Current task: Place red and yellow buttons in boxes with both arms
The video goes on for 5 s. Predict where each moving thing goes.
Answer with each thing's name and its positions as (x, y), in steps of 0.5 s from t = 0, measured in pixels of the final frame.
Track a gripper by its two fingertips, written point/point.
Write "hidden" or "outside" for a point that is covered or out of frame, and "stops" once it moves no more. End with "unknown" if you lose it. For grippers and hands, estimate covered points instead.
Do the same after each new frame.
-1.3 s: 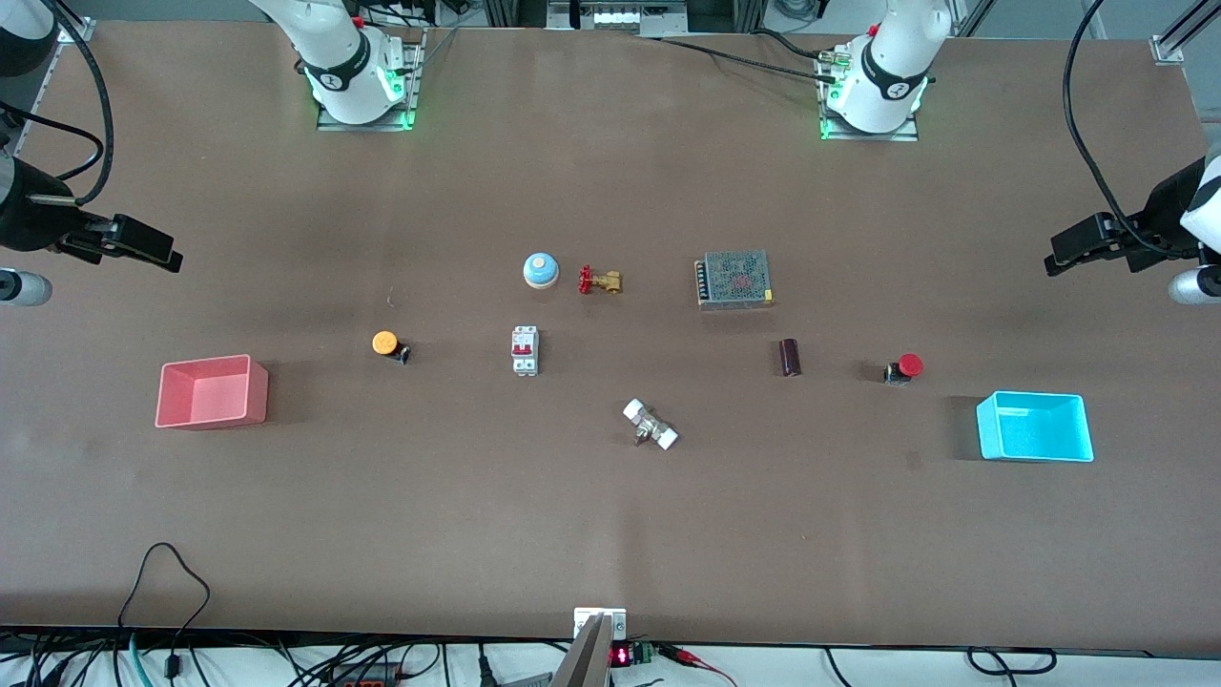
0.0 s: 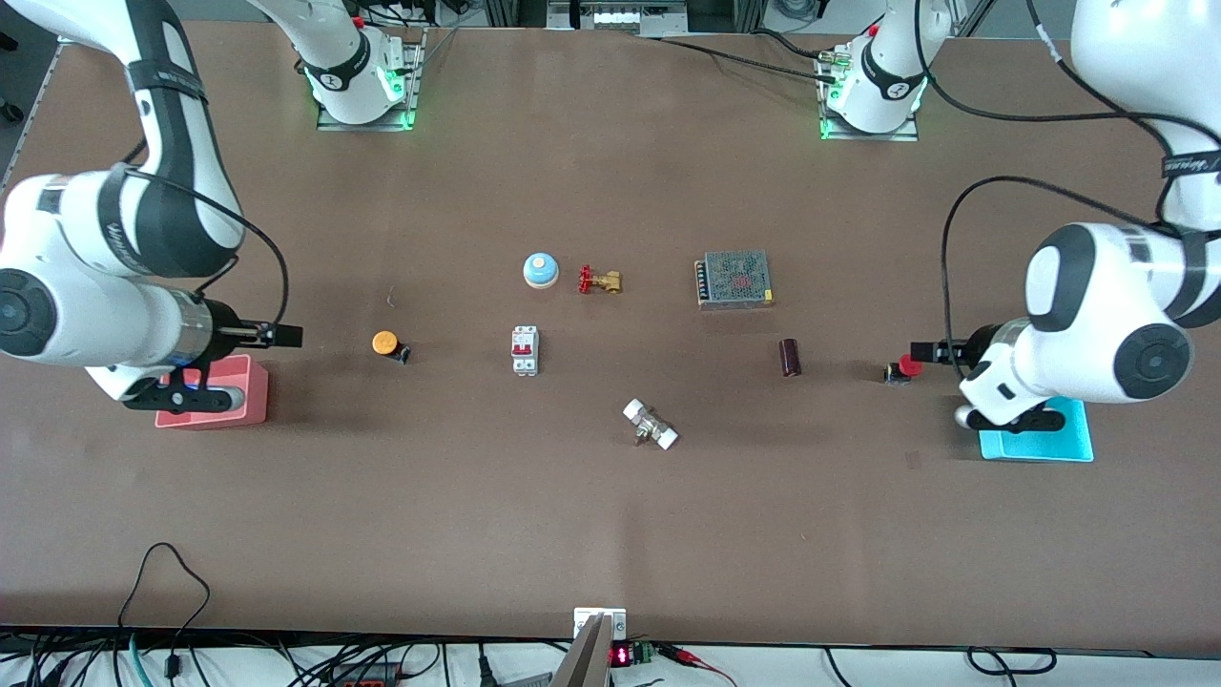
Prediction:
yellow push button: (389, 345) (389, 345) (389, 345) (389, 345) (389, 345) (389, 345) (343, 354) (278, 366) (212, 378) (203, 389) (214, 397)
red push button: (904, 368) (904, 368) (904, 368) (905, 368) (907, 369) (909, 370) (943, 377) (990, 388) (1037, 398) (1048, 412) (1047, 426)
robot's left gripper: (915, 350)/(972, 351) (888, 369)/(941, 370) (881, 366)/(930, 370) (879, 361)/(926, 366) (882, 366)/(920, 370) (890, 369)/(912, 371) (946, 361)/(971, 362) (1008, 365)/(1032, 364) (1029, 398)/(1053, 396) (1034, 417)/(1057, 415) (1033, 426)/(1055, 426)
robot's right gripper: (234, 335)/(295, 338) (288, 339)/(343, 348) (347, 338)/(397, 349) (353, 345)/(403, 356) (358, 341)/(407, 351) (369, 345)/(401, 351) (374, 349)/(394, 353) (231, 369)/(255, 368) (168, 382)/(192, 379) (188, 405)/(210, 401) (203, 406)/(224, 402)

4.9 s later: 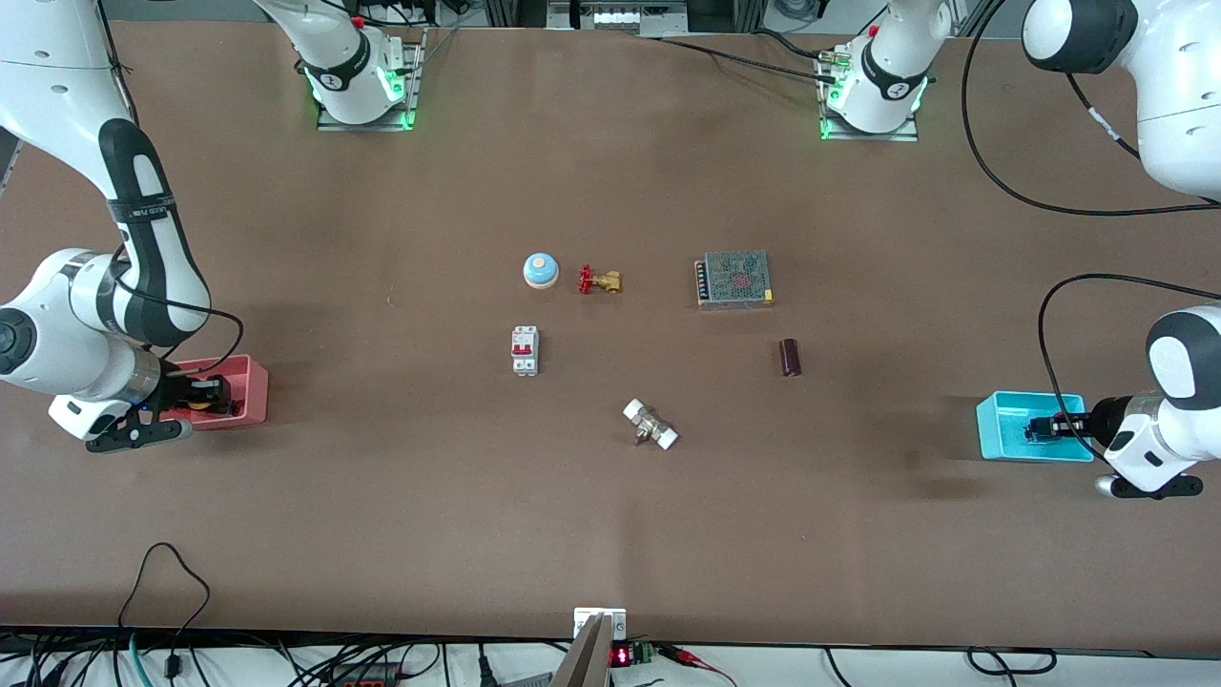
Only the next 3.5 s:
robot's left gripper: (1033, 427)/(1056, 426) (1023, 428)/(1044, 427) (1016, 427)/(1037, 427) (1012, 426)/(1053, 427) (1030, 432)/(1083, 432) (1063, 392)/(1130, 393) (1051, 313)/(1129, 313) (1055, 283)/(1134, 280)
robot's right gripper: (202, 406)/(223, 402) (198, 407)/(233, 400) (173, 415)/(228, 405) (119, 383)/(187, 368) (114, 295)/(190, 275) (125, 269)/(201, 252) stops

